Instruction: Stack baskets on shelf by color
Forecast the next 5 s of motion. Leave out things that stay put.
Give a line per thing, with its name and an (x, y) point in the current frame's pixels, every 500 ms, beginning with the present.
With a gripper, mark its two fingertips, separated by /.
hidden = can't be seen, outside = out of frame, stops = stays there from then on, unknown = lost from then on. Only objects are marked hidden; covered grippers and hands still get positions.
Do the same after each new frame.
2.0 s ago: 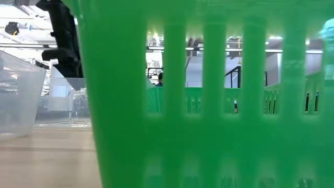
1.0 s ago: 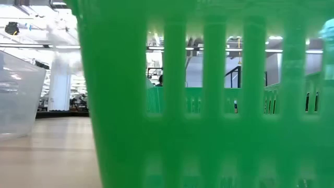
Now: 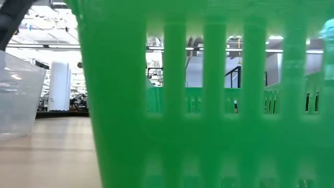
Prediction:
clear plastic bin: (152, 28) (173, 34) (175, 41) (176, 43) (176, 46) (176, 47) (174, 43) (175, 39) (180, 42) (186, 48) (189, 50)
left gripper: (157, 24)/(160, 24) (168, 28)/(171, 28) (167, 34)/(170, 34) (165, 38)/(169, 37) (163, 42)/(169, 41) (164, 41)/(171, 40) (161, 33)/(172, 33) (164, 31)/(174, 31) (170, 34)/(176, 34) (173, 37)/(179, 37) outside
right gripper: outside outside outside outside outside (193, 41)/(197, 40) (192, 35)/(197, 34) (193, 31)/(197, 30) (196, 36)/(200, 35) (201, 44)/(205, 43) (206, 47)/(209, 46)

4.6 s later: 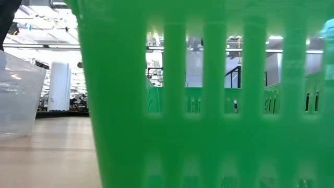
clear plastic bin: (187, 49) (190, 51) (193, 51) (199, 58) (205, 65) (208, 70) (208, 72) (209, 77) (210, 90) stops
right gripper: (202, 45)/(206, 44) (207, 47)/(210, 46) (210, 48)/(213, 47) (213, 55)/(217, 55) (217, 62)/(220, 62) (218, 67)/(222, 67) (218, 69)/(222, 69) (217, 73)/(221, 73) (211, 81)/(219, 81) (208, 67)/(220, 67) (206, 73)/(218, 73)

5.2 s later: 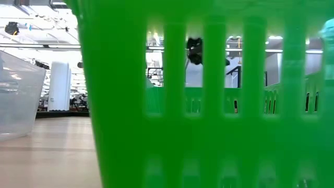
clear plastic bin: (210, 92) (206, 92) (203, 91) stops
right gripper: (206, 76)/(217, 76) (188, 81)/(206, 81) (190, 86)/(204, 86) (201, 87)/(209, 87) (205, 87)/(213, 87) (196, 80)/(204, 80) (178, 68)/(185, 68) (175, 78)/(182, 78) (171, 87)/(180, 87) (169, 86)/(179, 86) (171, 65)/(182, 65)

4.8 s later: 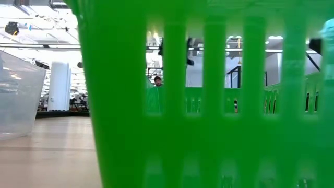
green slotted basket: (211, 93) (211, 93) (211, 93) (211, 93) (211, 93) (211, 93) (211, 93) (167, 94) stops
green slotted basket: (182, 105) (182, 105) (182, 105) (182, 105) (182, 105) (182, 105) (182, 105) (156, 66) (140, 50) (130, 72) hidden
left gripper: outside outside outside outside (150, 81)/(168, 80) (146, 92)/(168, 91) (158, 100)/(165, 100) (149, 51)/(154, 51) (131, 43)/(134, 42) (127, 64)/(131, 64) (125, 76)/(129, 76)
right gripper: (170, 80)/(180, 80) (173, 50)/(184, 49) outside outside outside outside outside outside outside outside outside

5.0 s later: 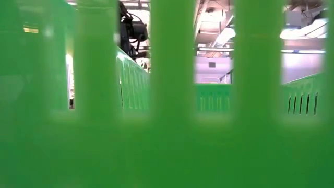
left gripper: (125, 76)/(129, 76) (125, 78)/(129, 78) (124, 79)/(132, 79) (124, 78)/(139, 77) (128, 66)/(142, 68) (113, 60)/(125, 58) (109, 35)/(119, 33) outside outside outside outside
right gripper: outside outside outside outside outside (175, 34)/(188, 34) (168, 53)/(183, 53) (165, 68)/(180, 68) (164, 76)/(180, 76) (165, 79)/(179, 79) (166, 82)/(177, 82)

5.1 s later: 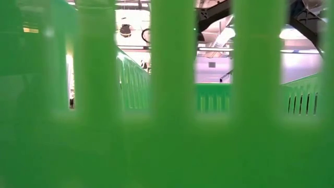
left gripper: outside outside outside outside outside (147, 31)/(157, 25) (154, 53)/(166, 48) (154, 64)/(167, 61) (152, 71)/(166, 69) (152, 79)/(166, 77) (152, 86)/(165, 85)
right gripper: (166, 83)/(176, 83) (158, 65)/(167, 65) (142, 63)/(154, 65) (148, 64)/(161, 66) (176, 58)/(189, 60) outside outside outside outside outside outside

